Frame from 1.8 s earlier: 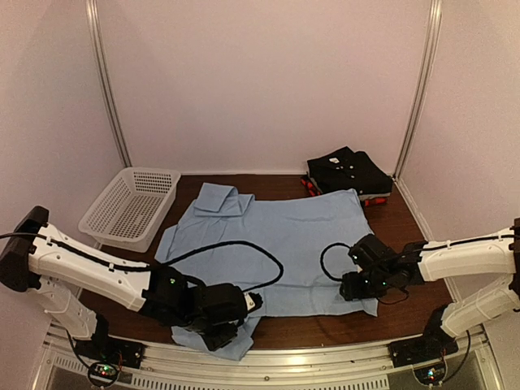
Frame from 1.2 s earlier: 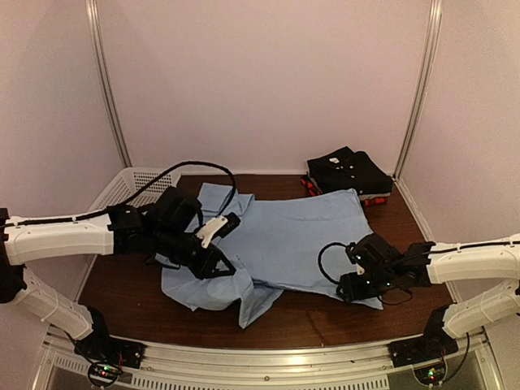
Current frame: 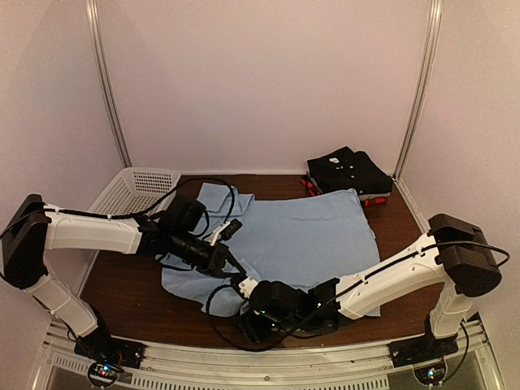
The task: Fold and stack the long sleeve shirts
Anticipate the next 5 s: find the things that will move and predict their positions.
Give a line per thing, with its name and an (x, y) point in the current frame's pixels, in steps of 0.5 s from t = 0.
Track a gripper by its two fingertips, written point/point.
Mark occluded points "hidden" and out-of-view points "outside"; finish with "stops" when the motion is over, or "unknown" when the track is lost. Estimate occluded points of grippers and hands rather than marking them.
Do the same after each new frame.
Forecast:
robot's left gripper: (244, 274)/(244, 274) (242, 272)/(242, 272) (235, 277)/(236, 278) (222, 250)/(230, 255) (206, 242)/(217, 251) (199, 246)/(212, 254) (194, 233)/(212, 241) (188, 226)/(211, 234) (189, 245)/(207, 257) (194, 258)/(214, 274) (190, 263)/(210, 277)
robot's right gripper: (234, 325)/(251, 311) (251, 318)/(251, 318) (250, 324)/(250, 324) (252, 307)/(252, 307) (248, 267)/(248, 267) (259, 270)/(272, 268) (255, 324)/(268, 314) (246, 261)/(246, 260) (236, 200)/(236, 200) (231, 176)/(231, 177) (231, 167)/(231, 168)

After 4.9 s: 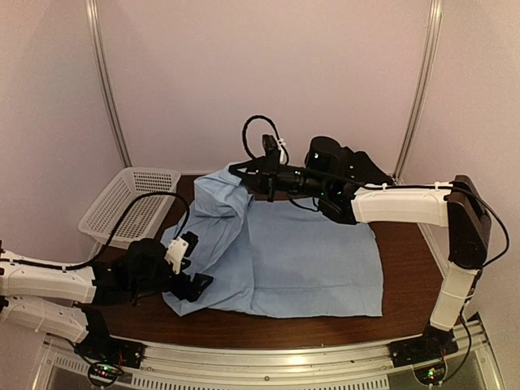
robot's left gripper: (190, 263)/(212, 279) (199, 256)/(207, 262) (206, 257)/(206, 257) (202, 253)/(217, 268) (208, 246)/(226, 265) (223, 240)/(236, 263) (239, 245)/(239, 245) (208, 219)/(208, 219) (219, 209)/(219, 209) (218, 214)/(218, 214) (218, 213)/(218, 213)
robot's right gripper: (231, 169)/(231, 169) (237, 168)/(237, 168) (251, 165)/(251, 166) (250, 170)/(250, 170) (253, 162)/(253, 162) (251, 167)/(251, 167) (251, 166)/(251, 167) (261, 175)/(266, 194) (297, 233)/(316, 232) (313, 298)/(334, 282) (329, 304)/(342, 290)

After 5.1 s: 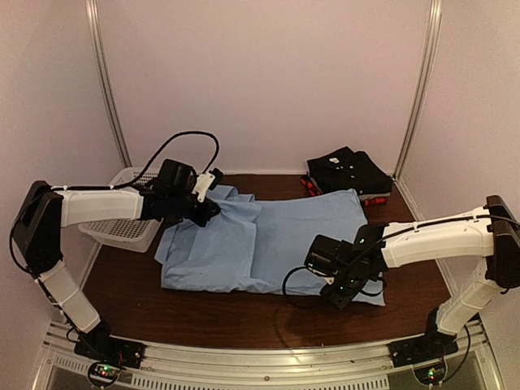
light blue long sleeve shirt: (270, 245) (270, 244) (269, 243) (269, 243) (269, 243) (269, 243) (269, 244) (272, 250) (276, 257) (275, 263) (275, 265)
robot's left gripper: (218, 212)/(218, 212) (216, 211)/(216, 211) (216, 197)/(216, 197) (213, 197)/(213, 197) (212, 204)/(212, 204) (200, 199)/(213, 204) (186, 203)/(213, 210) (195, 257)/(220, 266) (194, 284)/(217, 292) (193, 286)/(221, 296) (188, 208)/(216, 213)
robot's right gripper: (331, 303)/(342, 291) (347, 292)/(354, 285) (352, 271)/(362, 263) (355, 265)/(369, 254) (355, 255)/(373, 243) (330, 248)/(349, 243) (328, 263)/(345, 260) (334, 273)/(352, 271) (336, 281)/(354, 279) (340, 285)/(358, 282) (326, 258)/(345, 254)

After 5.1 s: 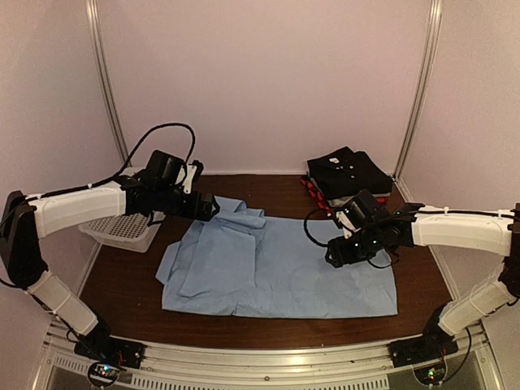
robot's left gripper: (193, 206)/(219, 210) (217, 216)/(224, 217) (258, 264)/(258, 264) (245, 286)/(256, 307) (221, 240)/(243, 248) (243, 256)/(256, 256) (254, 232)/(255, 232) (247, 202)/(247, 202) (293, 278)/(293, 279) (300, 302)/(305, 322) (279, 295)/(287, 328)
robot's right gripper: (326, 259)/(344, 255) (326, 263)/(344, 259) (329, 255)/(347, 252) (330, 256)/(348, 253) (329, 259)/(348, 256) (328, 263)/(346, 260) (328, 265)/(346, 262) (328, 260)/(346, 258) (335, 254)/(353, 255) (341, 257)/(358, 259) (340, 259)/(358, 261)

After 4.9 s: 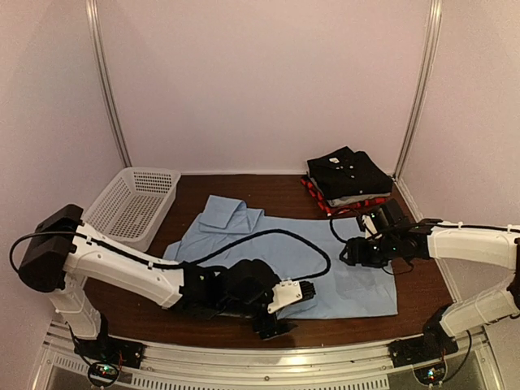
robot's left gripper: (287, 292)/(295, 326) (246, 261)/(262, 279) (255, 284)/(271, 286) (268, 290)/(281, 288) (285, 293)/(291, 292) (313, 297)/(315, 297) (314, 301)/(315, 302) (311, 302)/(313, 303) (296, 294)/(299, 296) (283, 292)/(286, 294) (281, 292)/(285, 294)
robot's right gripper: (340, 257)/(357, 259) (339, 260)/(356, 262) (337, 261)/(354, 263) (337, 262)/(354, 264) (338, 265)/(355, 266) (338, 260)/(354, 263) (328, 294)/(341, 300) (315, 309)/(329, 316) (304, 307)/(321, 313) (305, 311)/(323, 314) (325, 312)/(337, 315)

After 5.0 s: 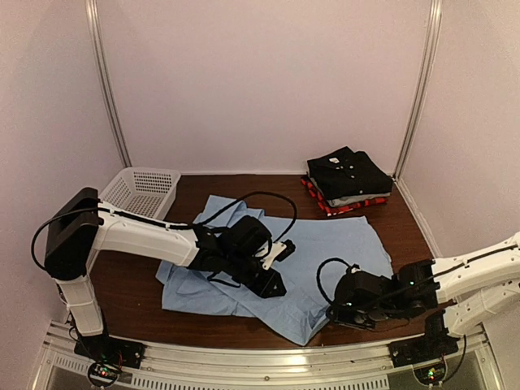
robot's left gripper: (281, 292)/(285, 294) (281, 292)/(284, 294) (280, 292)/(284, 294) (281, 292)/(284, 294) (277, 286)/(281, 289) (241, 236)/(259, 245) (220, 216)/(243, 226) (216, 234)/(238, 244) (216, 235)/(239, 246) (215, 237)/(237, 248) (218, 256)/(239, 267)
robot's right gripper: (326, 314)/(339, 317) (333, 320)/(348, 325) (331, 322)/(344, 329) (329, 327)/(340, 332) (333, 327)/(334, 327) (340, 266)/(340, 266) (348, 254)/(348, 254) (356, 276)/(356, 277) (353, 283)/(356, 284) (362, 276)/(362, 277) (367, 285)/(367, 285)

